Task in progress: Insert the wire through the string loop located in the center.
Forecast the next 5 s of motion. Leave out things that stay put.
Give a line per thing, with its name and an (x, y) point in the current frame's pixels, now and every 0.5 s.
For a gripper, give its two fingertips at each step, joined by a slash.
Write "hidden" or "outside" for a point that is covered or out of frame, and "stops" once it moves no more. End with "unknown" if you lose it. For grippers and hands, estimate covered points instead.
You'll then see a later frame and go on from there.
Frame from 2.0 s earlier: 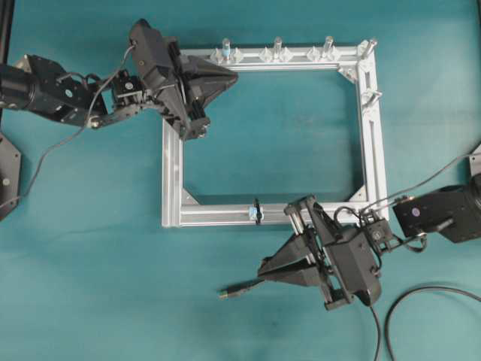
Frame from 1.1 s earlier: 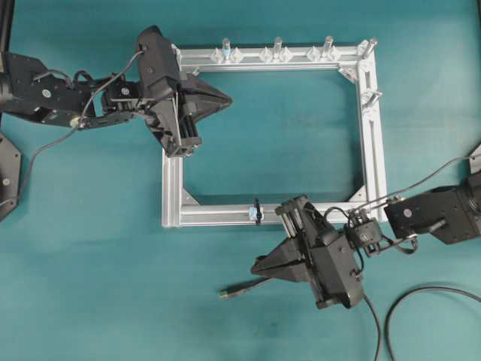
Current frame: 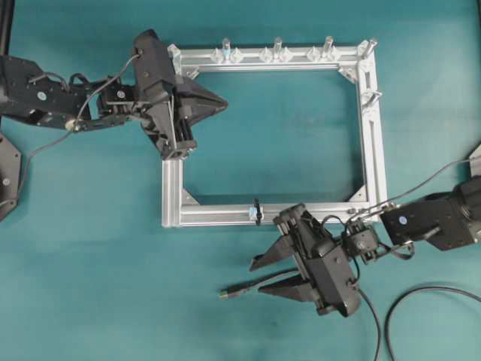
black wire with USB plug: (364, 297) (364, 297) (364, 297) (364, 298) (365, 299) (365, 297) (368, 296) (374, 296) (377, 295) (392, 285) (395, 277)
robot's right gripper: (265, 300)/(252, 271) (263, 300)/(251, 273) (260, 309)/(247, 282) (263, 305)/(252, 282) (260, 298)/(257, 292) (260, 298)/(257, 292) (262, 292)/(259, 287) (272, 289)/(269, 284) (275, 283)/(273, 277) (299, 244)/(297, 238) (308, 218)/(307, 212)

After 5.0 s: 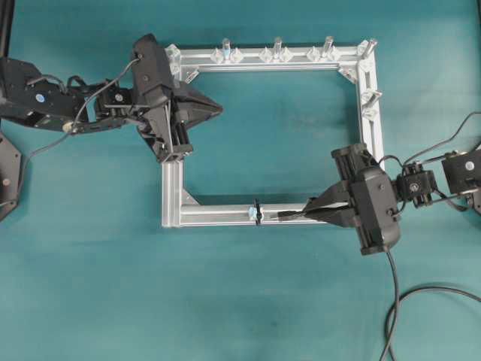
black wire with USB plug: (395, 277) (395, 276) (395, 276) (395, 275) (382, 273) (368, 271) (361, 270) stops
robot's left gripper: (218, 107)/(219, 111) (218, 110)/(220, 114) (219, 114)/(221, 118) (219, 114)/(221, 118) (220, 117)/(221, 121) (220, 119)/(221, 124) (221, 123)/(222, 127) (221, 130)/(222, 134) (215, 165)/(215, 170) (213, 184)/(213, 189) (221, 183)/(221, 210)
robot's right gripper: (308, 218)/(307, 212) (308, 218)/(307, 212) (308, 218)/(307, 212) (308, 217)/(306, 211) (294, 212)/(292, 206) (272, 213)/(271, 207) (260, 214)/(259, 208) stops

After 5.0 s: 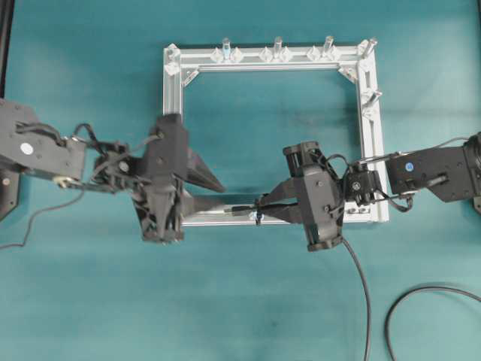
black wire with USB plug: (360, 270) (360, 270) (360, 270) (360, 270) (360, 270) (360, 270) (359, 270) (359, 271) (357, 271) (336, 273) (322, 272)
robot's left gripper: (221, 183)/(221, 210) (236, 200)/(233, 245) (241, 188)/(239, 232) (247, 193)/(246, 234) (246, 207)/(246, 221) (246, 206)/(246, 221) (245, 206)/(244, 220) (242, 207)/(241, 221) (241, 207)/(241, 221) (218, 202)/(218, 215) (200, 200)/(200, 212)
robot's right gripper: (260, 214)/(259, 208) (260, 214)/(258, 208) (259, 214)/(258, 208) (259, 214)/(258, 208) (259, 214)/(258, 208) (260, 214)/(259, 208) (261, 214)/(260, 208) (264, 224)/(259, 197) (272, 222)/(266, 194) (289, 219)/(284, 190) (296, 217)/(291, 189)

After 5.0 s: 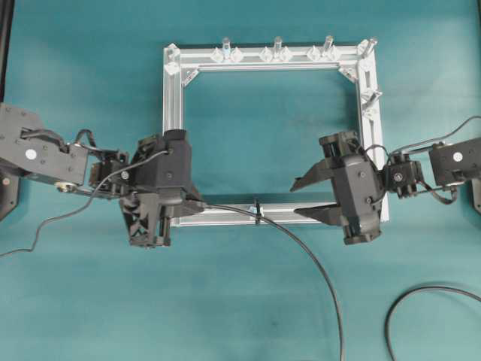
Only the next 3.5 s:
black wire with USB plug: (323, 272) (306, 271) (298, 268) (294, 267) (298, 267) (302, 267) (306, 267) (306, 267)
robot's left gripper: (201, 200)/(201, 212) (174, 197)/(174, 209) (152, 195)/(152, 206) (138, 201)/(137, 212) (138, 206)/(139, 217) (140, 206)/(140, 217) (145, 196)/(145, 229) (141, 193)/(139, 227)

